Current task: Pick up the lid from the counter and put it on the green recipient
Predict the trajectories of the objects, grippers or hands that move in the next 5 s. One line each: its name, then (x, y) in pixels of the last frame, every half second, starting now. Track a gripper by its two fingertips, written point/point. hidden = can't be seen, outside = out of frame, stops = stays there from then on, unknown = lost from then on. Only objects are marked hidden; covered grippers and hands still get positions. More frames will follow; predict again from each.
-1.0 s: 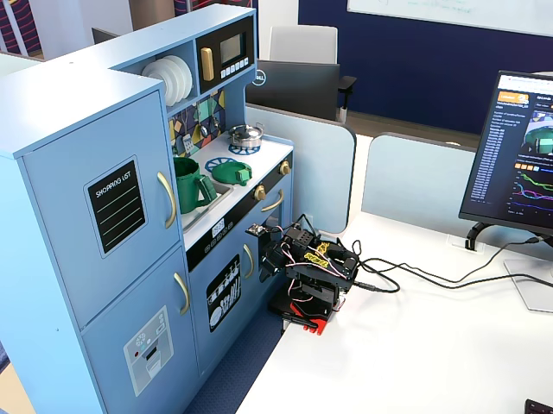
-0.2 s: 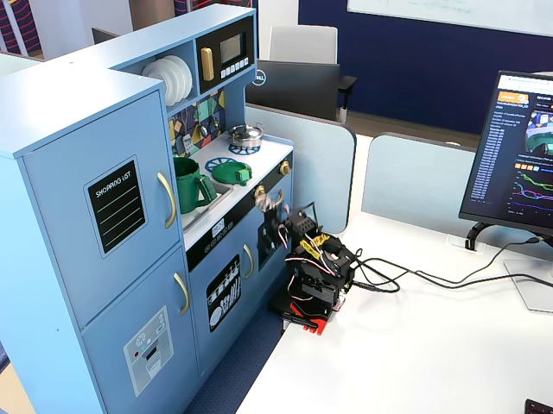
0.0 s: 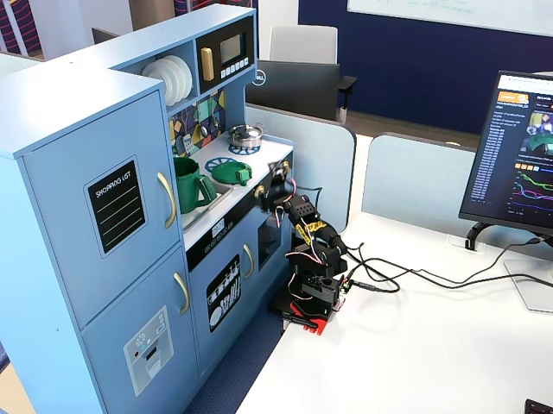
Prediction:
green plastic lid: (232, 173) (232, 173) (232, 173) (232, 173) (218, 149) (198, 147) (187, 155) (185, 160) (184, 165) stops
black robot gripper: (262, 212)/(264, 210) (232, 179)/(242, 173) (223, 177)/(239, 171) (226, 178)/(236, 173) (221, 153)/(229, 148) (204, 149)/(211, 145) (193, 156)/(200, 151) (189, 161)/(198, 155) (187, 166)/(197, 156) (195, 154)/(209, 145) (220, 168)/(235, 161)

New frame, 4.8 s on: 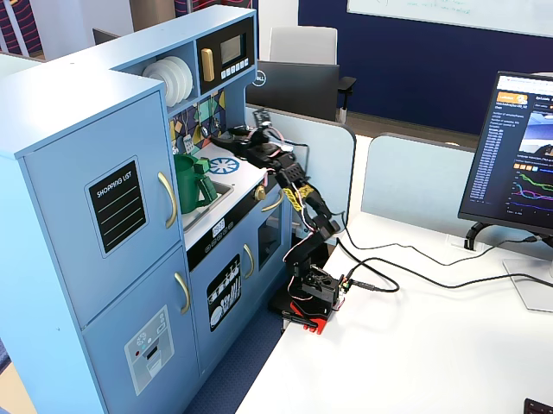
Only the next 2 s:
black robot gripper: (209, 139)/(227, 130) (237, 213)/(247, 207) (260, 273)/(262, 270) (260, 279)/(262, 277) (259, 282)/(261, 280)

